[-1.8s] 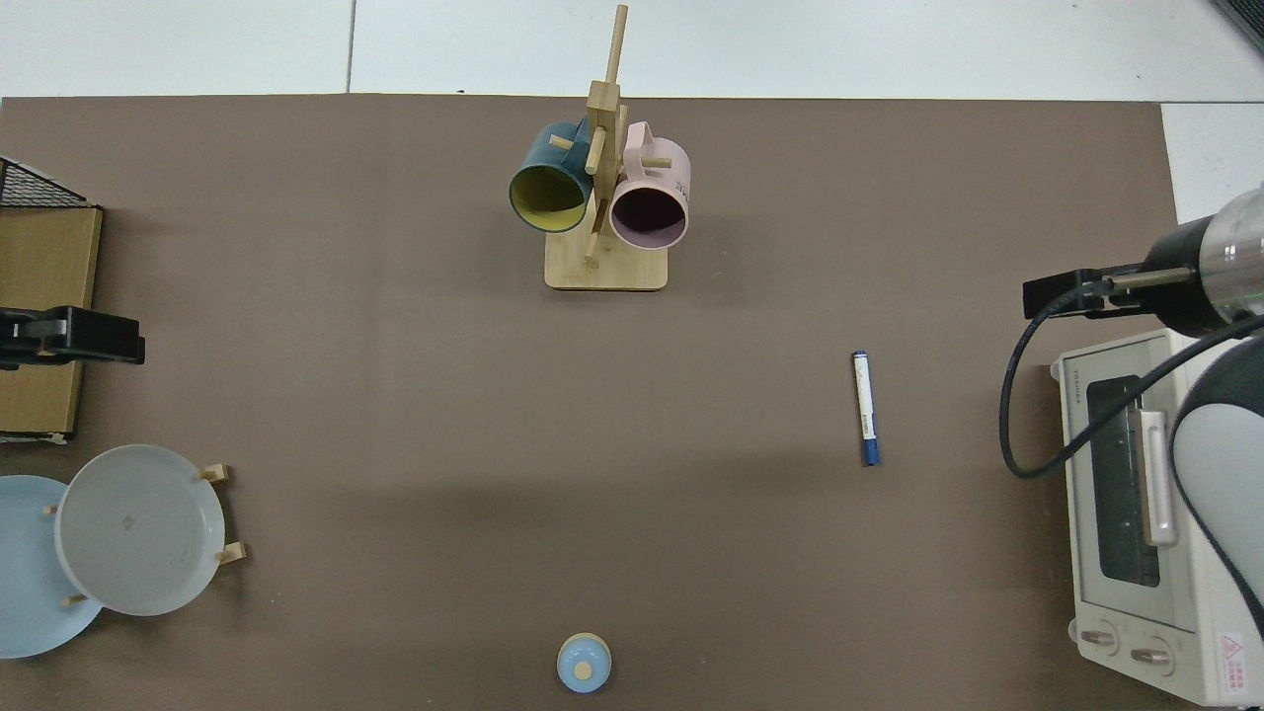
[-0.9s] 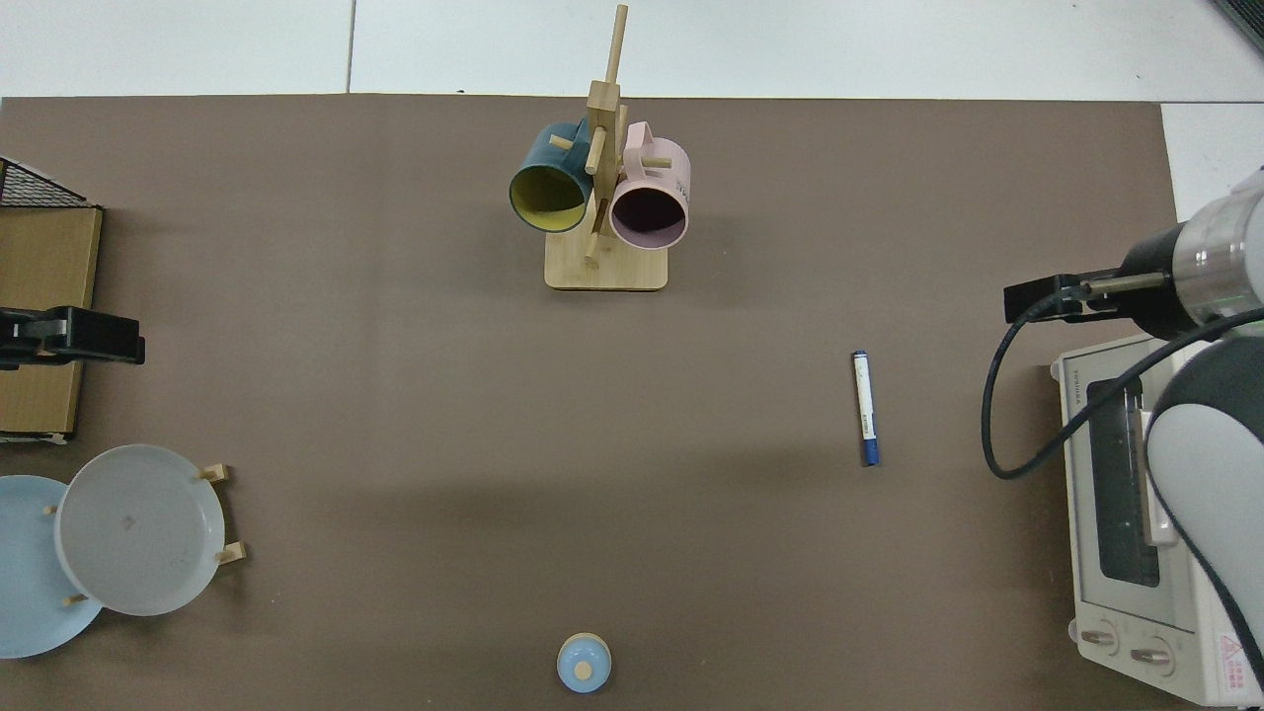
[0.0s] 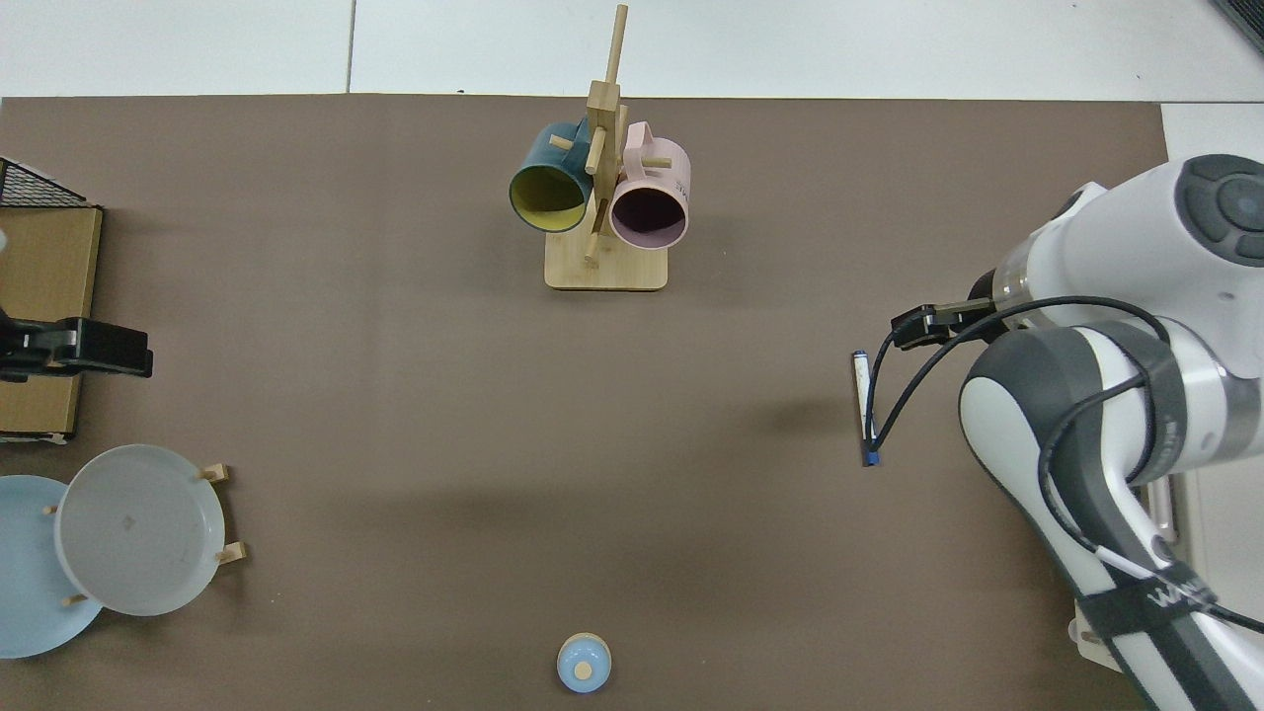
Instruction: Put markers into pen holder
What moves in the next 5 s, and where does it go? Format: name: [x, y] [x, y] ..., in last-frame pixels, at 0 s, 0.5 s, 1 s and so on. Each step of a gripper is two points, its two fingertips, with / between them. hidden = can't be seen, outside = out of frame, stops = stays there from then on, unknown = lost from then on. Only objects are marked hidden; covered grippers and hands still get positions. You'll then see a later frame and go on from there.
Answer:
white marker with blue cap: [865, 409] [865, 409] [865, 409] hidden hidden [871, 387] [798, 405] [726, 410] [665, 413] [613, 416] [594, 421]
robot's left gripper: [144, 365]/[27, 371] [155, 379]/[39, 384] [170, 395]/[55, 397] [171, 402]/[56, 404] [176, 404]/[61, 406] [221, 402]/[116, 392] [276, 418]/[193, 360] [375, 450]/[316, 359] [473, 469]/[423, 376] [544, 489]/[499, 399] [557, 488]/[514, 403]
robot's right gripper: [987, 336]/[904, 342] [936, 347]/[862, 354] [907, 360]/[841, 365] [894, 374]/[842, 376] [871, 377]/[859, 377] [875, 360]/[863, 359] [815, 377]/[802, 372] [746, 394]/[735, 384] [693, 392]/[684, 378] [657, 403]/[650, 388] [625, 416]/[618, 401]

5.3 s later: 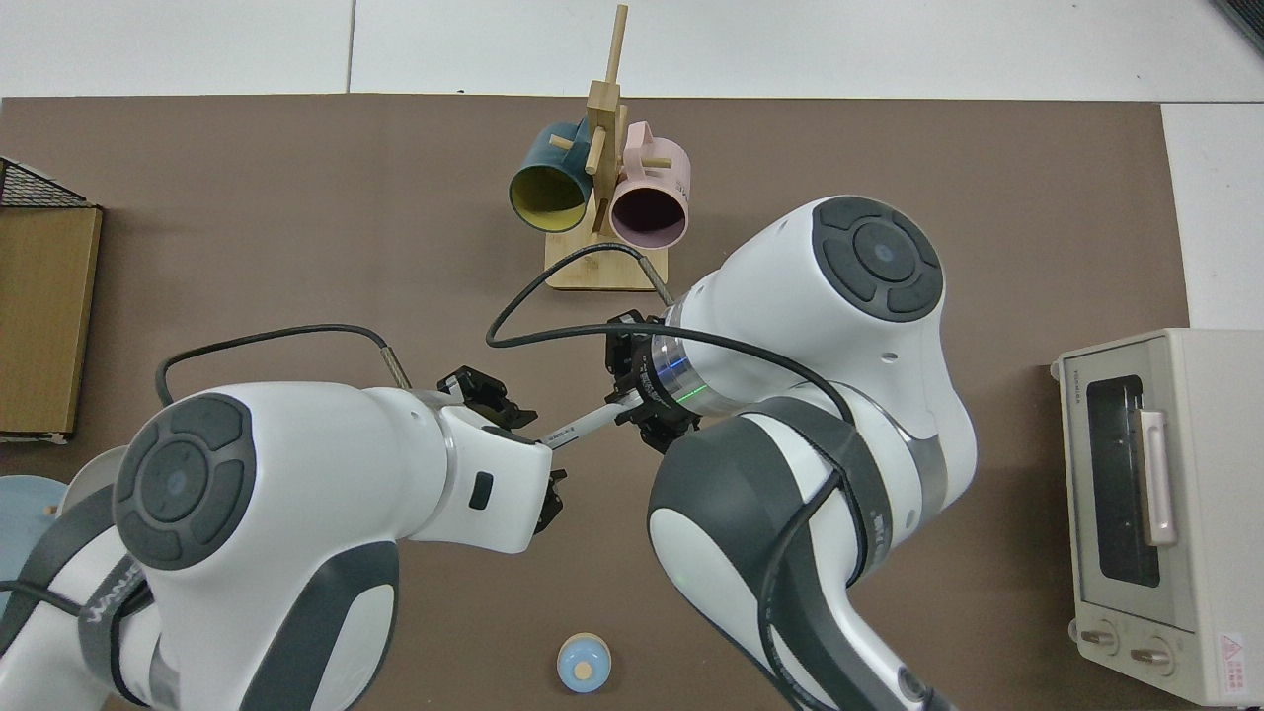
white marker with blue cap: [587, 425] [586, 425] [576, 428] [536, 423] [467, 412] [375, 403] [316, 391] [237, 383] [127, 356] [45, 334] hidden
robot's left gripper: [558, 476]/[530, 421] [550, 456]/[542, 440] [545, 459]/[537, 443] [509, 451]/[501, 436] [430, 448]/[422, 433] [350, 441]/[338, 430] [326, 433]/[309, 428] [233, 420]/[215, 418] [109, 391]/[90, 385] outside outside
robot's right gripper: [622, 417]/[615, 402] [622, 419]/[614, 402] [673, 433]/[627, 358] [841, 396]/[764, 346] [975, 348]/[888, 338] [1007, 321]/[920, 327] [1072, 349]/[980, 358] [1097, 344]/[1004, 355] stops

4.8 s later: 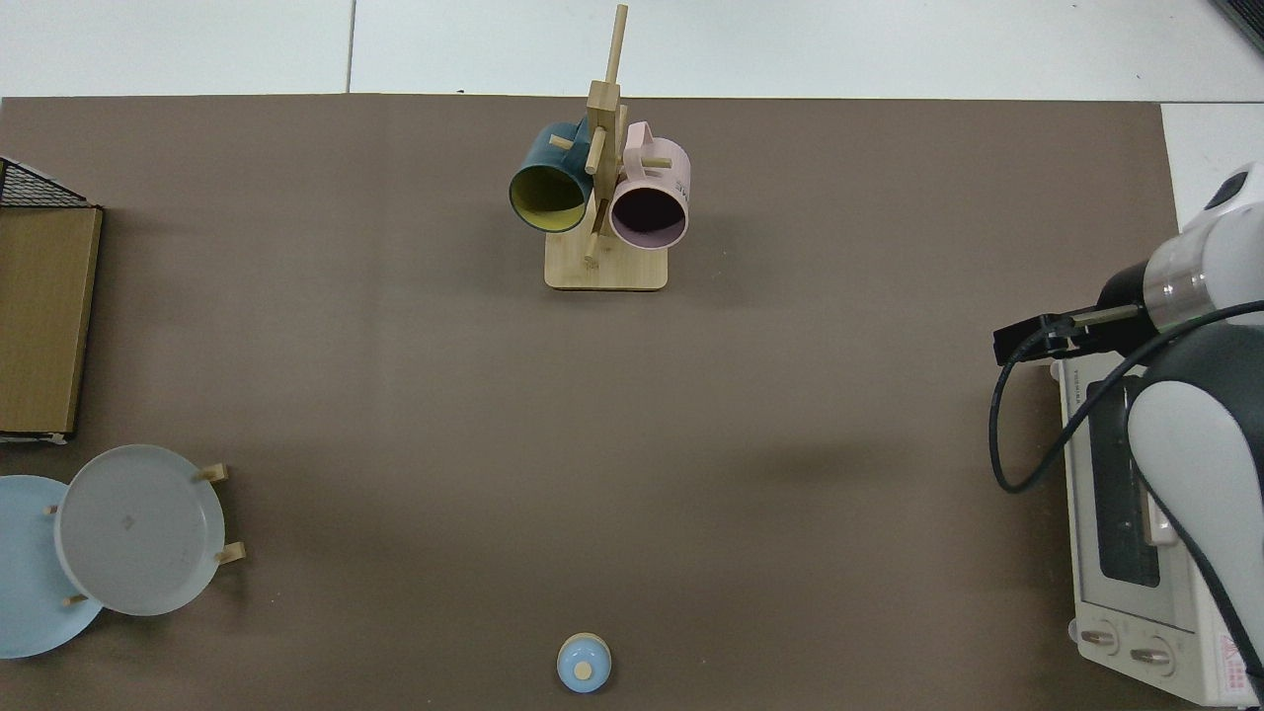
robot's left gripper: outside outside outside outside outside outside [18, 378]/outside [171, 345]/[63, 337] [229, 334]/[123, 347] [248, 341]/[142, 352] [251, 343]/[143, 353]

